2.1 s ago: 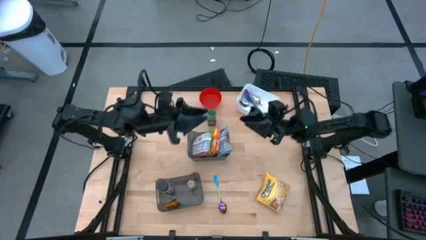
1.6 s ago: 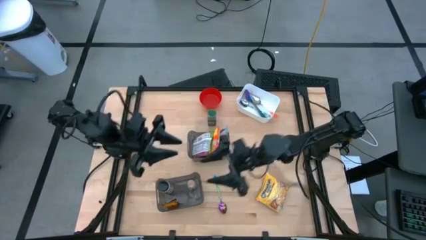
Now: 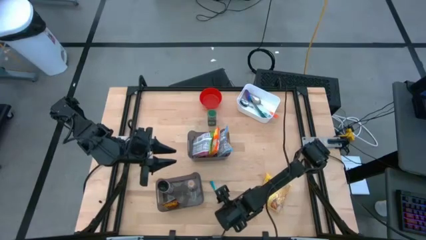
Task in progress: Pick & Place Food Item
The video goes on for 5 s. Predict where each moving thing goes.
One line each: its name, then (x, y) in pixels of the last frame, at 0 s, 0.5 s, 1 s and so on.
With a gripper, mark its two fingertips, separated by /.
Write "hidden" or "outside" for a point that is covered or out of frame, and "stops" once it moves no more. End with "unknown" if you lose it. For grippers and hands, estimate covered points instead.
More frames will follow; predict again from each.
iridescent spoon: (219, 200) (220, 205) (223, 201) (221, 192) (223, 191) (231, 188) (234, 186) (233, 186) stops
robot's left gripper: (177, 152)/(177, 162) (177, 152)/(177, 162) (177, 152)/(177, 162) (174, 162)/(174, 171) (198, 186)/(199, 195) (208, 176)/(211, 182) (220, 174)/(224, 178) (217, 170)/(222, 174) (217, 166)/(222, 170) (217, 167)/(222, 170) (219, 173)/(224, 176)
robot's right gripper: (225, 216)/(219, 204) (228, 220)/(222, 207) (234, 202)/(230, 189) (232, 194)/(229, 182) (239, 192)/(238, 179) (243, 192)/(245, 179) (244, 189)/(245, 176) (242, 189)/(242, 176) (241, 190)/(240, 177) stops

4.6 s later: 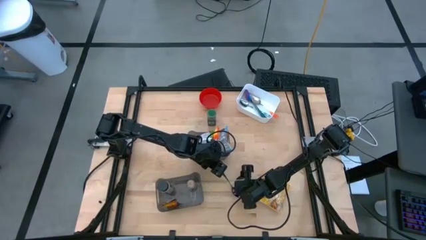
iridescent spoon: (232, 185) (231, 185) (230, 185) (231, 185) (227, 184) (220, 163) (220, 128) (234, 108) (245, 106) (250, 111) (250, 111)
robot's left gripper: (217, 167)/(222, 170) (219, 172)/(224, 176) (220, 172)/(224, 175) (224, 174)/(224, 174) (222, 178)/(223, 178) (216, 159)/(216, 159) (195, 120)/(195, 120) (215, 105)/(216, 106) (230, 111)/(231, 111) stops
robot's right gripper: (240, 191)/(239, 178) (238, 191)/(238, 178) (238, 191)/(238, 177) (238, 191)/(238, 177) (238, 192)/(237, 178) (234, 172)/(237, 158) (235, 151)/(237, 142) (243, 128)/(242, 122) (241, 118)/(239, 111) (242, 112)/(240, 106) (242, 108)/(242, 106)

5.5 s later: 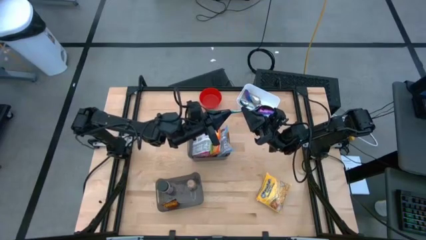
iridescent spoon: (250, 111) (250, 110) (249, 113) (247, 120) (240, 120) (236, 120) (235, 119) (238, 115) (240, 107) (240, 103) (240, 102)
robot's left gripper: (231, 111)/(231, 112) (230, 109)/(232, 114) (228, 114)/(229, 122) (226, 122)/(227, 130) (225, 121)/(228, 129) (226, 127)/(228, 133) (228, 130)/(228, 130) (230, 128)/(230, 128) (234, 118)/(234, 118) (235, 115)/(235, 116) (237, 112)/(237, 113)
robot's right gripper: (242, 106)/(242, 106) (242, 105)/(242, 105) (245, 109)/(245, 109) (240, 119)/(240, 119) (229, 122)/(229, 122) (229, 121)/(229, 121) (229, 122)/(229, 122) (230, 123)/(229, 121) (233, 117)/(230, 111) (232, 109)/(231, 106) (231, 107)/(231, 107)

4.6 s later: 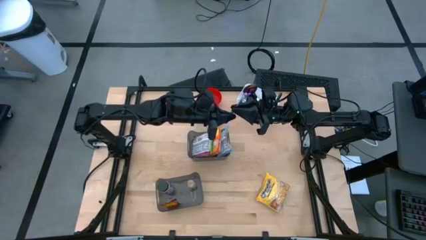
iridescent spoon: (240, 103) (240, 102) (247, 100) (249, 100) (251, 99) (253, 101) (254, 104) (257, 107) (257, 109) stops
robot's left gripper: (236, 116)/(236, 116) (237, 110)/(237, 112) (235, 97)/(238, 103) (228, 83)/(230, 89) (192, 73)/(194, 81) (189, 83)/(190, 91) stops
robot's right gripper: (232, 109)/(232, 106) (231, 107)/(231, 107) (242, 103)/(242, 103) (245, 97)/(245, 97) (245, 105)/(245, 105) (254, 99)/(254, 99) (258, 107)/(258, 107) (260, 113)/(260, 113) (255, 112)/(258, 110) (262, 100)/(266, 97) (276, 106)/(277, 105)

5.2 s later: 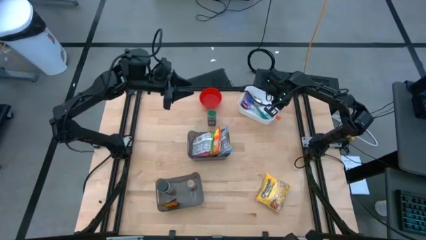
robot's right gripper: (278, 107)/(278, 107) (282, 111)/(282, 111) (281, 105)/(287, 104) (276, 105)/(283, 104) (277, 106)/(282, 105) (279, 104)/(279, 104) (277, 102)/(278, 102) (275, 99)/(280, 98) (273, 83)/(281, 82) (256, 64)/(257, 59) (241, 102)/(241, 95)

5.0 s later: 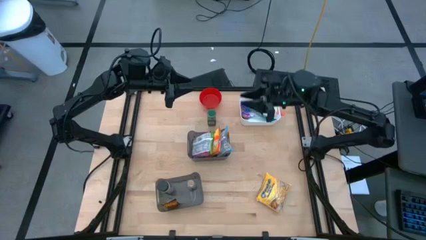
robot's left gripper: (192, 80)/(194, 89) (192, 80)/(194, 89) (192, 80)/(194, 89) (192, 80)/(194, 89) (192, 78)/(194, 87) (194, 73)/(196, 77) (202, 87)/(202, 92) (217, 113)/(217, 118) (237, 126)/(236, 133) (239, 152)/(235, 160) (234, 163)/(231, 171)
robot's right gripper: (241, 102)/(241, 95) (245, 119)/(241, 112) (245, 120)/(241, 113) (240, 108)/(239, 102) (241, 108)/(240, 101) (260, 130)/(258, 122) (274, 156)/(271, 147) (263, 155)/(260, 145) (277, 159)/(275, 150) (287, 182)/(285, 174) (274, 184)/(275, 178)

